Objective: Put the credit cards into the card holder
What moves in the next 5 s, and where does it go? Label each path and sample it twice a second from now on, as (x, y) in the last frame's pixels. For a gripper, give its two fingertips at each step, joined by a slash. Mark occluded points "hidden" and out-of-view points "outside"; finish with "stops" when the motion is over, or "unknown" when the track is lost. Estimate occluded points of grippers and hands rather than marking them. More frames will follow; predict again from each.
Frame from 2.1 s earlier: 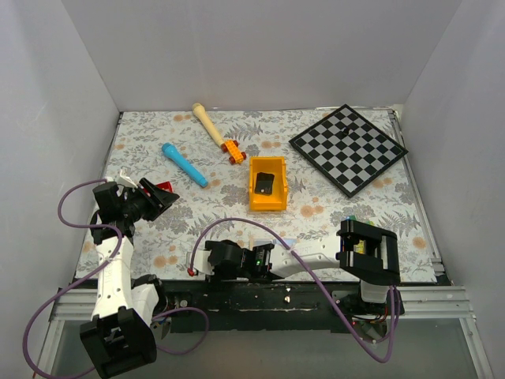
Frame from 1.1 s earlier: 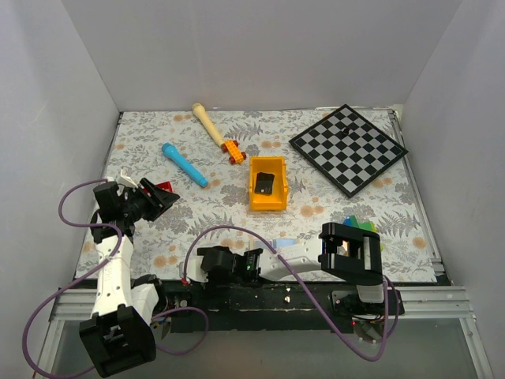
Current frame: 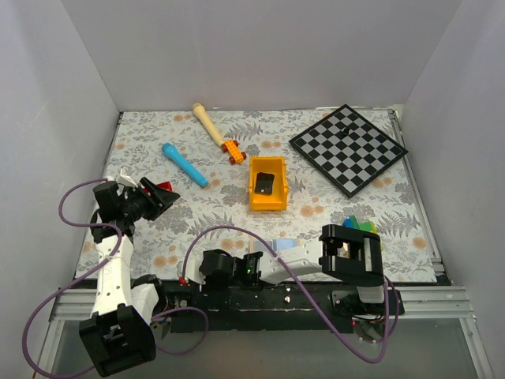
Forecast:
robot's right gripper: (208, 277)/(208, 274) (214, 273)/(214, 273) (221, 275)/(223, 259) (218, 251)/(218, 251) (219, 251)/(219, 251) (224, 262)/(224, 262) (225, 277)/(225, 277) (228, 275)/(230, 270) (217, 282)/(223, 265) (207, 283)/(214, 265) (210, 283)/(218, 265)

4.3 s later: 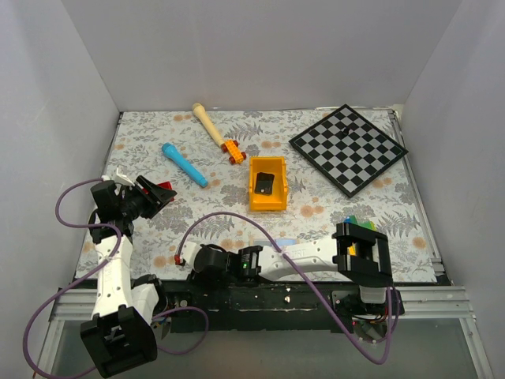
robot's right gripper: (204, 283)/(210, 265) (210, 283)/(217, 266) (210, 284)/(218, 266) (210, 284)/(218, 266) (211, 283)/(219, 265) (214, 278)/(216, 274) (211, 281)/(219, 263) (216, 282)/(224, 262) (217, 283)/(223, 265) (218, 279)/(221, 271) (220, 274)/(221, 269)

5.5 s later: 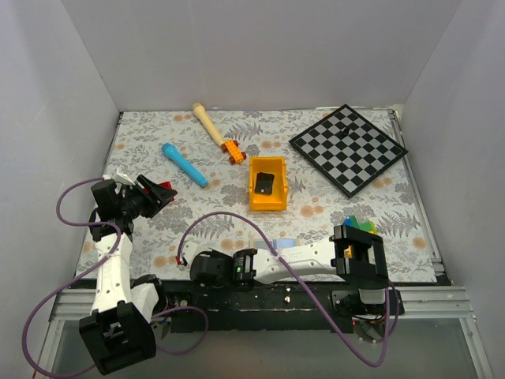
black credit card: hidden hidden hidden (252, 196) (257, 195) (261, 196) (264, 198) (268, 200) (278, 214) (290, 232) (296, 244)
robot's left gripper: (169, 199)/(175, 191) (169, 199)/(175, 191) (170, 199)/(176, 191) (191, 184)/(199, 180) (228, 177)/(232, 176) (248, 182)/(250, 182) (257, 182)/(257, 183) (263, 185)/(264, 186) (265, 188)/(266, 188) (249, 187)/(258, 188) (247, 240)/(253, 241)
robot's right gripper: (220, 263)/(220, 263) (225, 247)/(225, 247) (234, 227)/(234, 227) (257, 197)/(257, 197) (267, 197)/(267, 197) (266, 196)/(266, 196) (267, 196)/(269, 195) (269, 199)/(270, 199) (272, 201)/(272, 201) (296, 219)/(296, 219) (298, 244)/(298, 244)

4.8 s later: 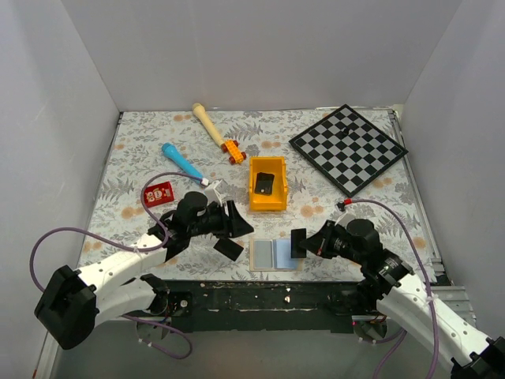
black credit card: (298, 243) (291, 245) (286, 249) (282, 252) (281, 252) (281, 253) (281, 253) (278, 252) stops
robot's left gripper: (244, 229)/(253, 229) (251, 245)/(254, 245) (252, 252)/(255, 252) (252, 255)/(254, 255) (248, 255)/(252, 255) (250, 254)/(254, 254) stops
robot's right gripper: (301, 243)/(301, 243) (293, 244)/(293, 244) (287, 248)/(287, 248) (285, 250)/(285, 250) (283, 249)/(283, 249) (284, 252)/(284, 252) (283, 252)/(283, 252) (280, 250)/(280, 250) (279, 251)/(279, 251) (271, 253)/(271, 253) (271, 251)/(276, 253)

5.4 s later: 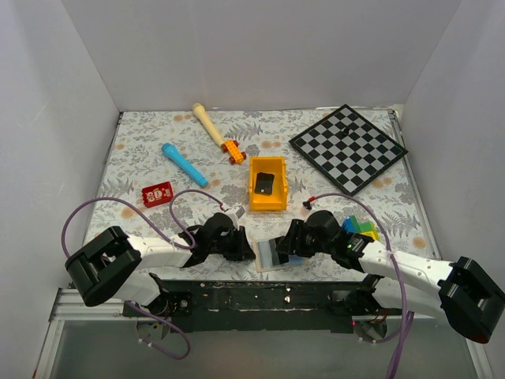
black credit card: (279, 251) (278, 252) (279, 252) (279, 252) (277, 253) (274, 254) (271, 254) (271, 254) (271, 254) (270, 255) (268, 256)
robot's left gripper: (253, 256)/(255, 256) (254, 256)/(256, 256) (255, 256)/(257, 256) (256, 256)/(257, 256) (256, 257)/(257, 257) (256, 257)/(258, 257) (257, 257)/(258, 257) (251, 250)/(253, 250) (265, 250)/(267, 250) (267, 257)/(269, 257) (268, 259)/(270, 259)
robot's right gripper: (276, 248)/(285, 249) (281, 252)/(288, 253) (286, 246)/(286, 246) (291, 246)/(291, 246) (285, 248)/(285, 248) (279, 250)/(279, 250) (278, 247)/(278, 247) (297, 243)/(297, 243) (299, 248)/(299, 248) (295, 250)/(295, 250) (283, 249)/(283, 249)

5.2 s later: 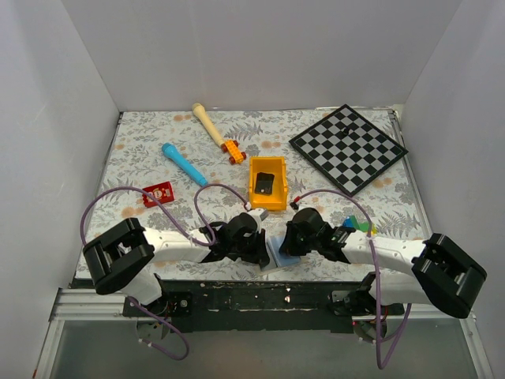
open card holder with blue sleeves: (279, 253) (276, 255) (273, 256) (272, 257) (272, 257) (272, 257) (272, 257) (274, 256) (276, 256) (282, 256) (289, 256)
robot's left gripper: (268, 259)/(269, 259) (264, 259)/(265, 260) (269, 246)/(270, 246) (273, 246)/(274, 246) (273, 249)/(274, 250) (273, 250)/(275, 250) (261, 257)/(262, 257) (235, 260)/(237, 260) (241, 250)/(242, 250) (240, 255)/(241, 256) (236, 246)/(238, 246)
robot's right gripper: (280, 250)/(280, 250) (274, 252)/(274, 252) (274, 253)/(274, 253) (274, 253)/(274, 253) (279, 252)/(280, 252) (283, 250)/(283, 250) (283, 250)/(283, 250) (283, 250)/(283, 250) (289, 249)/(289, 249) (306, 253)/(306, 253) (297, 243)/(297, 243)

